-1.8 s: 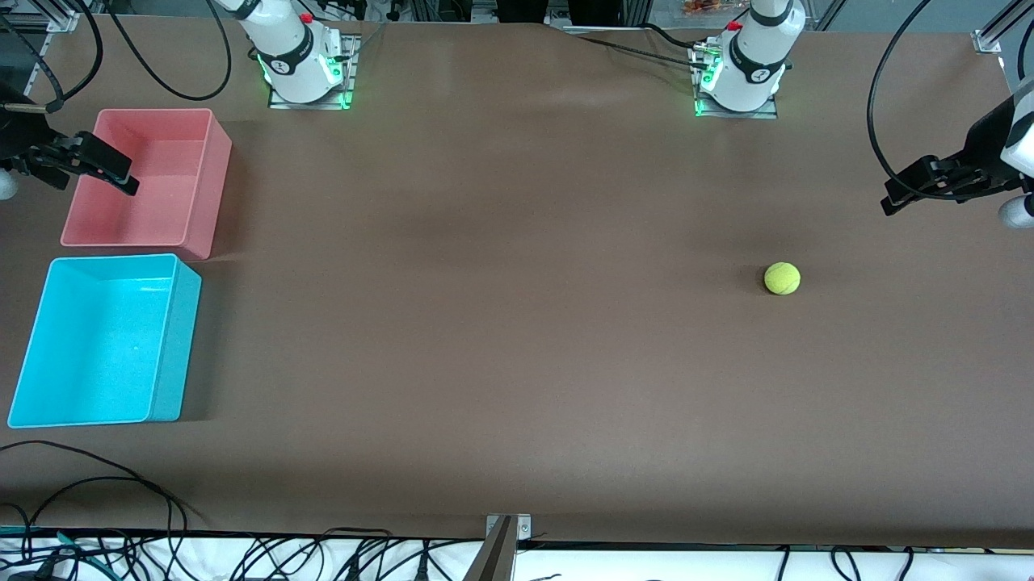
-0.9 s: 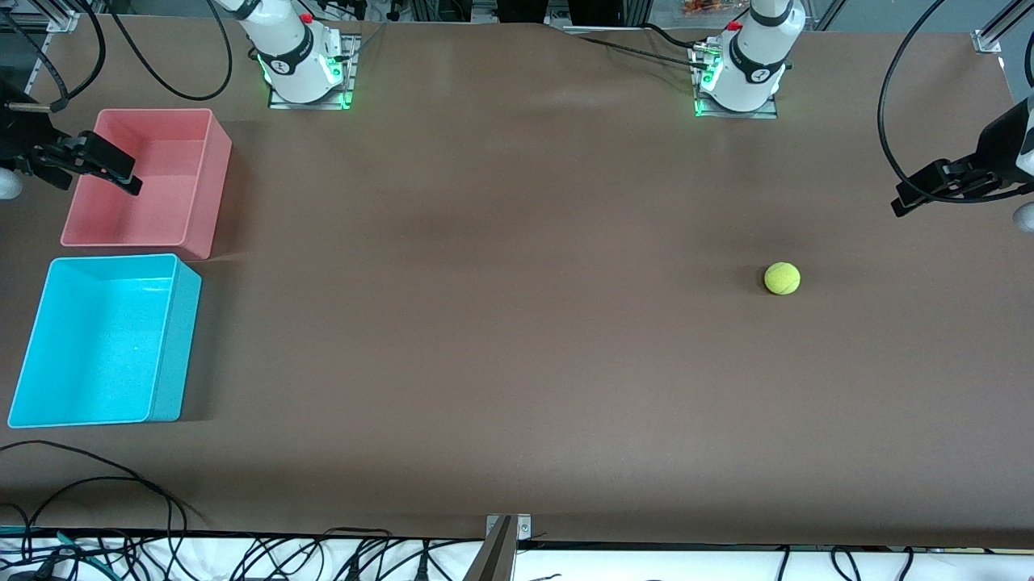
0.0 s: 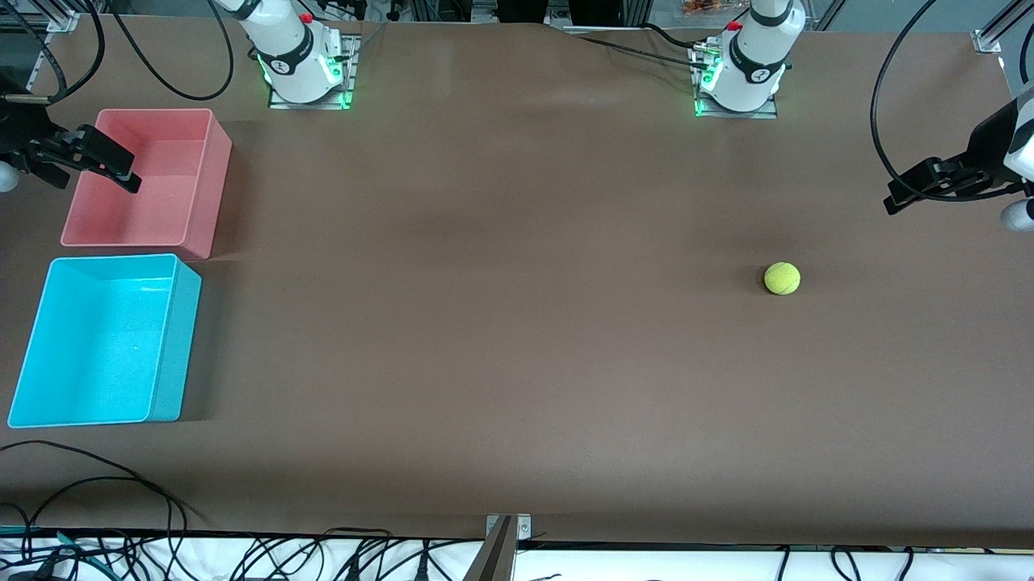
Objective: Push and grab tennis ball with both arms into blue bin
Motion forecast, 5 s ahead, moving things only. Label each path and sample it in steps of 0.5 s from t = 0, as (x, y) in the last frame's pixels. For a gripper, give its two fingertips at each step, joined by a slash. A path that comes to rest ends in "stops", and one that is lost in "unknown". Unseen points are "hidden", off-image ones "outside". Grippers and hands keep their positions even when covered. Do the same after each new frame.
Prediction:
robot's left gripper: (891, 209)/(955, 198) (890, 209)/(955, 197) (890, 207)/(954, 196) (889, 207)/(954, 196) (889, 207)/(954, 196) (890, 207)/(954, 196) (890, 207)/(954, 196) (892, 206)/(956, 194) (890, 204)/(954, 193) (893, 208)/(957, 195) (891, 245)/(949, 231)
robot's right gripper: (68, 183)/(135, 187) (63, 182)/(129, 187) (64, 178)/(130, 183) (41, 174)/(106, 182) (37, 167)/(102, 176) (38, 163)/(103, 171) (63, 175)/(128, 182) stops

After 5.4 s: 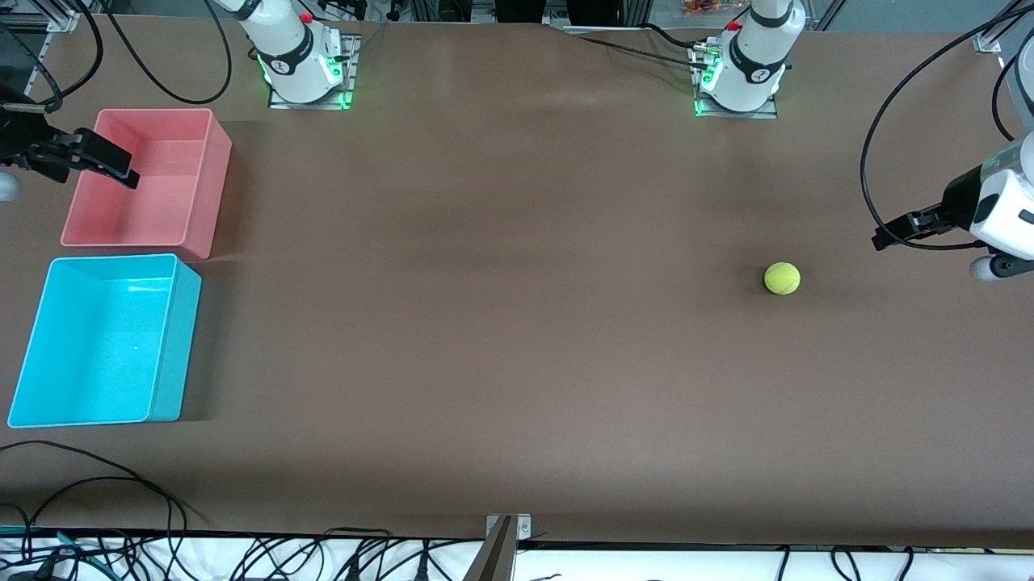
robot's left gripper: (877, 245)/(933, 231) (868, 268)/(922, 255) (853, 281)/(904, 270) (824, 283)/(870, 275) (815, 271)/(838, 277) (834, 270)/(834, 270) (831, 277)/(831, 277) (828, 281)/(828, 281) (817, 280)/(817, 281) (810, 283)/(810, 283) (792, 288)/(792, 289)

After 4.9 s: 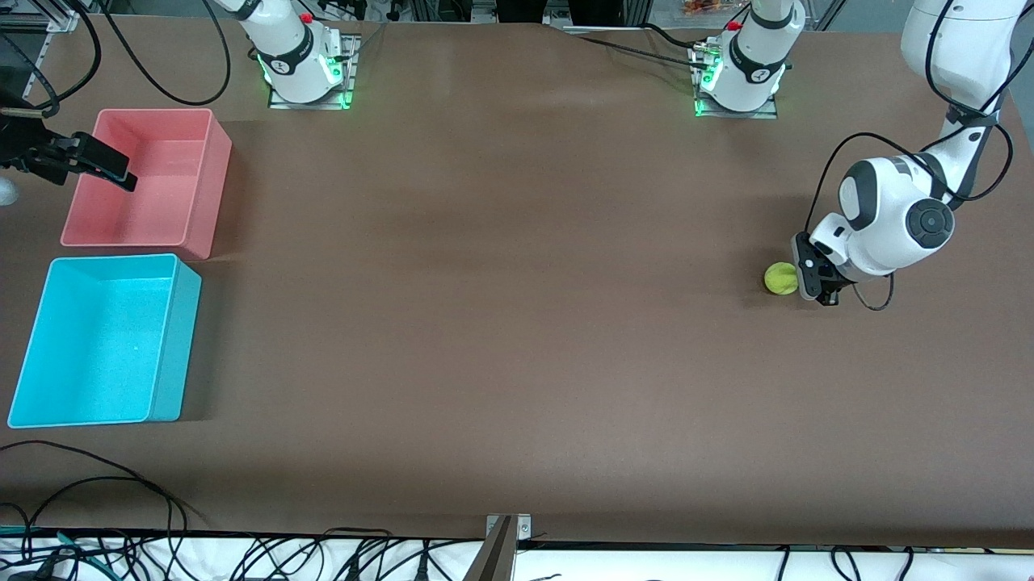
yellow tennis ball: (782, 278) (692, 258) (596, 229) (524, 201) (469, 175) (434, 157) (404, 140) (396, 133) stops
robot's left gripper: (799, 288)/(799, 288) (706, 289)/(706, 290) (718, 294)/(718, 294) (718, 294)/(718, 294) (723, 291)/(726, 299) (726, 279)/(741, 311) (748, 277)/(768, 315) (759, 278)/(781, 316) (760, 278)/(782, 316) (764, 279)/(787, 317) (790, 287)/(819, 325)
robot's right gripper: (67, 179)/(131, 185) (66, 179)/(130, 185) (66, 179)/(131, 185) (134, 172)/(196, 170) (238, 164)/(292, 153) (305, 155)/(352, 145) (344, 154)/(385, 145) (361, 138)/(399, 132) (361, 126)/(399, 126) stops

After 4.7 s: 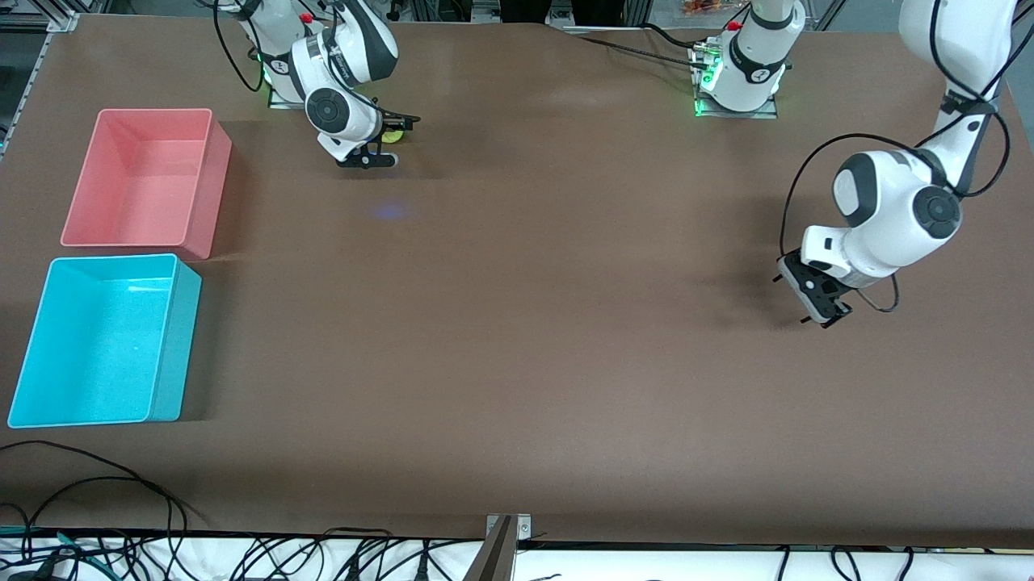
yellow tennis ball: (389, 129) (388, 131) (382, 145) (340, 177) (248, 223) (158, 262) (110, 287) (125, 292) (145, 298) (157, 302) (161, 304)
robot's left gripper: (777, 284)/(802, 321) (799, 284)/(830, 322) (814, 260)/(855, 297) (841, 205)/(895, 232) (866, 166)/(930, 182) (883, 147)/(953, 154) (883, 153)/(953, 159) (888, 161)/(957, 166) (885, 167)/(952, 174) (896, 185)/(963, 191) (904, 186)/(969, 192)
robot's right gripper: (364, 127)/(401, 127) (372, 128)/(397, 129) (382, 133)/(409, 133) (331, 167)/(364, 166) (226, 226)/(262, 221) (135, 277)/(174, 269) (91, 296)/(126, 283) (114, 298)/(142, 284) (134, 304)/(161, 290) (113, 312)/(152, 292) (50, 287)/(97, 269)

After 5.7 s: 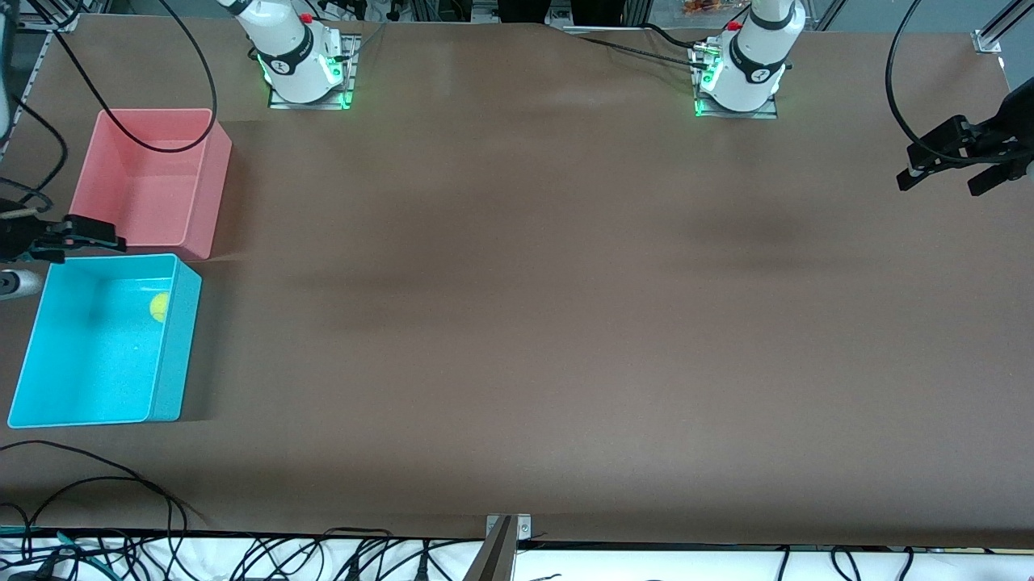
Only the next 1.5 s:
robot's right gripper: (65, 257)/(122, 247) (151, 259)/(208, 260) (90, 196)/(149, 206) (51, 170)/(115, 182)

